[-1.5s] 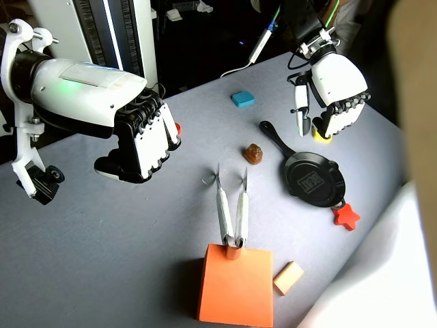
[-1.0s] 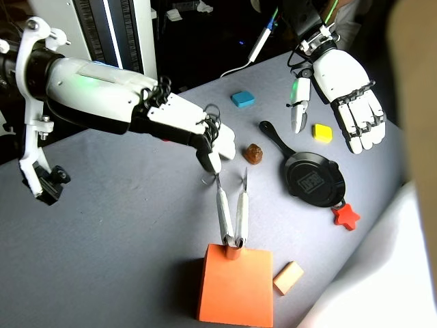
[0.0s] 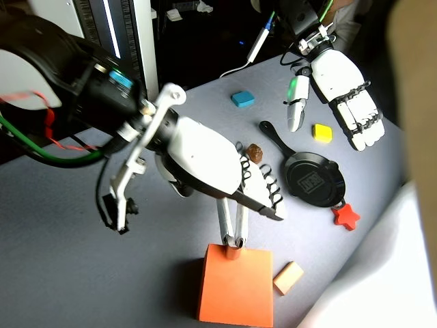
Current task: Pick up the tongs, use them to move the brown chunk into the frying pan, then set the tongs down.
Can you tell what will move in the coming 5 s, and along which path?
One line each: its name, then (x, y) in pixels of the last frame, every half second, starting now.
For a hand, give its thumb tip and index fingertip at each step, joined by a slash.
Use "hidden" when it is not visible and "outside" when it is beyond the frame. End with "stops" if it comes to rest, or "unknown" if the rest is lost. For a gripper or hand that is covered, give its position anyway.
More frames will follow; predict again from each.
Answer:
white-handled metal tongs: (233, 213) (233, 213) (233, 213) (233, 213) (232, 213) (232, 210) (236, 198) (231, 171) (227, 145) (223, 140) (222, 142)
large orange box: (236, 286) (236, 286) (236, 286) (236, 286) (236, 285) (233, 286) (223, 291) (222, 286) stops
left robot hand: (186, 193)/(268, 189) (196, 206)/(276, 204) (206, 219)/(283, 220) (207, 225)/(282, 223) (209, 230)/(277, 226) (216, 229)/(259, 222) (222, 218)/(254, 211) (217, 191)/(250, 184) (215, 160)/(248, 157) (211, 150)/(244, 151) (211, 148)/(242, 153)
right robot hand: (294, 130)/(359, 148) (291, 129)/(355, 149) (289, 129)/(351, 149) (297, 129)/(359, 146) (301, 128)/(362, 144) (296, 127)/(357, 143) (298, 127)/(360, 141) (298, 126)/(360, 140) (302, 125)/(364, 137) (308, 125)/(369, 136) (312, 125)/(373, 135)

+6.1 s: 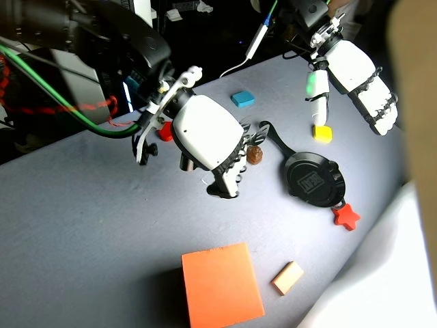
white-handled metal tongs: (224, 148) (232, 151) (233, 154) (227, 162) (226, 162) (224, 161) (223, 154) (216, 154) (249, 161) (282, 167) (294, 176)
brown chunk: (253, 154) (253, 154) (253, 154) (253, 153) (253, 152) (250, 151) (251, 152) (249, 154) (280, 159) (308, 163) hidden
left robot hand: (213, 147)/(236, 161) (221, 149)/(242, 164) (221, 152)/(240, 167) (216, 160)/(234, 174) (216, 159)/(234, 174) (214, 157)/(229, 172) (211, 150)/(223, 167) (204, 150)/(216, 167) (236, 159)/(251, 175) (270, 165)/(285, 180) (282, 174)/(299, 189)

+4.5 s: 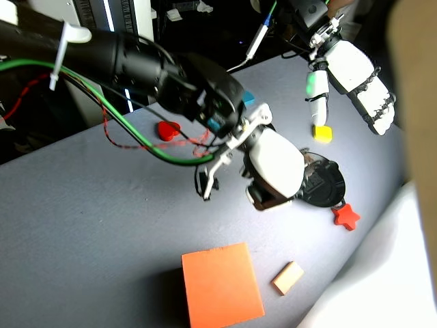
white-handled metal tongs: (282, 167) (294, 176) (293, 179) (288, 183) (257, 185) (226, 187) (213, 188) (207, 185) stops
brown chunk: (308, 163) hidden (313, 173) (311, 178) stops
left robot hand: (270, 165)/(285, 180) (282, 174)/(299, 189) (280, 176)/(298, 191) (275, 179)/(295, 197) (245, 181)/(266, 204) (214, 182)/(236, 211) (202, 179)/(219, 216) (189, 172)/(219, 206) (181, 169)/(220, 196) (158, 156)/(193, 169) (135, 147)/(163, 149)
right robot hand: (320, 125)/(380, 133) (320, 126)/(380, 134) (320, 126)/(380, 134) (320, 126)/(380, 134) (318, 126)/(378, 134) (317, 126)/(376, 135) (294, 124)/(351, 139) (268, 126)/(325, 147) (259, 126)/(313, 150) (259, 125)/(300, 145) (269, 126)/(287, 128)

